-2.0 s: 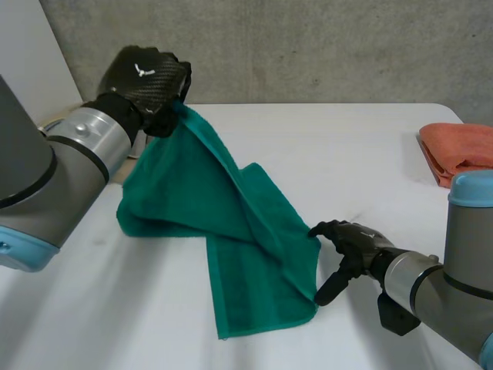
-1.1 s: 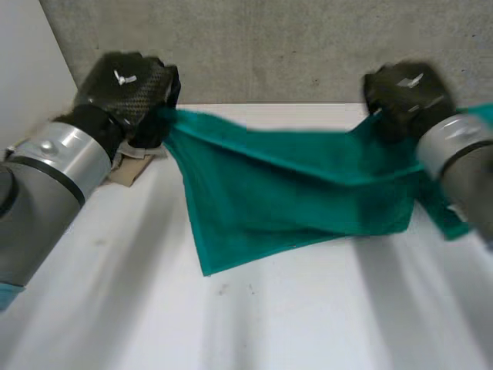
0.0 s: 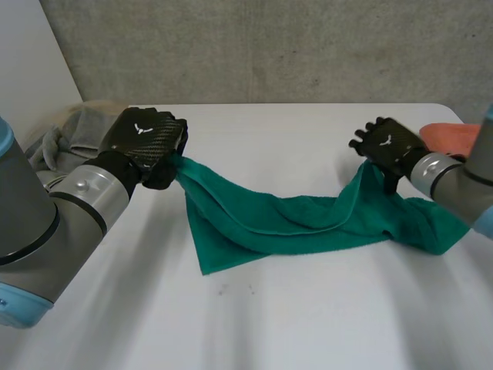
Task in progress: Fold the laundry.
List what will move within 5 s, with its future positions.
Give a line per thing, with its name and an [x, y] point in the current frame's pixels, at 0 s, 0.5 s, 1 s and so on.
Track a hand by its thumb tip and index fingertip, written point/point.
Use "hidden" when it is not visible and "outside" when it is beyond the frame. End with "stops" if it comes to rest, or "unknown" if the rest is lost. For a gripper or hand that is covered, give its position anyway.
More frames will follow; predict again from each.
green towel: [303, 218] [284, 140] [266, 82] [281, 171] [287, 192] [293, 212] [294, 216] [329, 220] [303, 225] [277, 228] [277, 229]
left robot hand: [173, 166]/[181, 152] [168, 154]/[176, 140] outside [163, 169]/[170, 147] [168, 171]/[176, 147] [172, 174]/[181, 147] [166, 212]/[184, 153] [164, 221]/[183, 157] [153, 219]/[171, 152] [166, 219]/[186, 149] [215, 229]/[239, 161]
right robot hand: [389, 192]/[351, 144] [370, 166]/[352, 146] outside [404, 167]/[393, 144] [405, 167]/[395, 143] [407, 168]/[396, 142] [424, 218]/[405, 163] outside outside [246, 243]/[231, 212] [343, 257]/[320, 194]

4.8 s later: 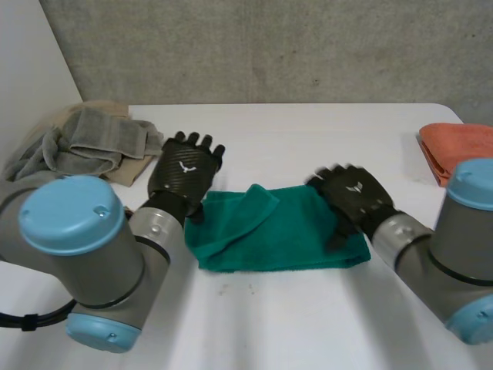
green towel: [277, 229] [277, 229] [275, 227] [280, 236] [260, 240] [260, 241] [260, 242] [258, 238] [262, 214] [321, 177] [381, 140]
left robot hand: [198, 220]/[221, 149] [240, 242]/[265, 180] [200, 224]/[214, 162] [183, 226]/[200, 155] [196, 220]/[210, 148] [230, 254]/[248, 186] [236, 209]/[272, 130] [247, 214]/[302, 132] [246, 213]/[302, 133] [246, 212]/[301, 130] [246, 211]/[300, 127]
right robot hand: [331, 246]/[309, 183] [360, 274]/[337, 212] [359, 245]/[345, 215] [335, 216]/[311, 183] [277, 250]/[241, 191] [299, 255]/[281, 195] [309, 246]/[283, 178] [278, 286]/[248, 223] [281, 247]/[248, 195] [339, 193]/[316, 153] [398, 139]/[384, 110]

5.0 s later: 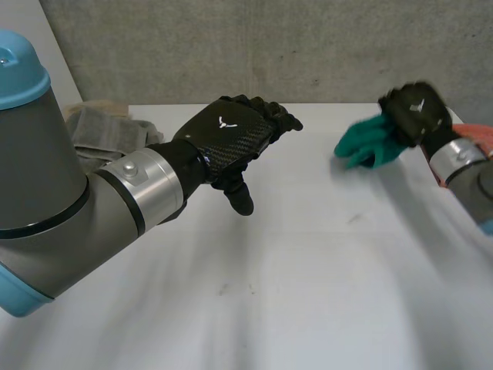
green towel: [381, 140] [419, 140] [458, 140] [466, 140] stops
gray towel: [79, 159] [79, 159] [79, 159] [81, 159] [83, 160] [109, 167] [229, 199] [299, 217] [297, 213] [294, 210] [290, 208]
left robot hand: [246, 211]/[300, 127] [246, 213]/[299, 129] [245, 214]/[298, 131] [196, 197]/[234, 132] [136, 175]/[154, 132] [103, 162]/[108, 131] [182, 180]/[196, 121] [236, 189]/[255, 121] [253, 183]/[268, 135] [270, 178]/[282, 150] [245, 213]/[255, 192]
right robot hand: [398, 139]/[384, 110] outside outside outside outside [352, 219]/[321, 154] [368, 212]/[342, 147] [380, 205]/[356, 145] [383, 196]/[363, 151] [387, 188]/[370, 157] [382, 190]/[366, 167]

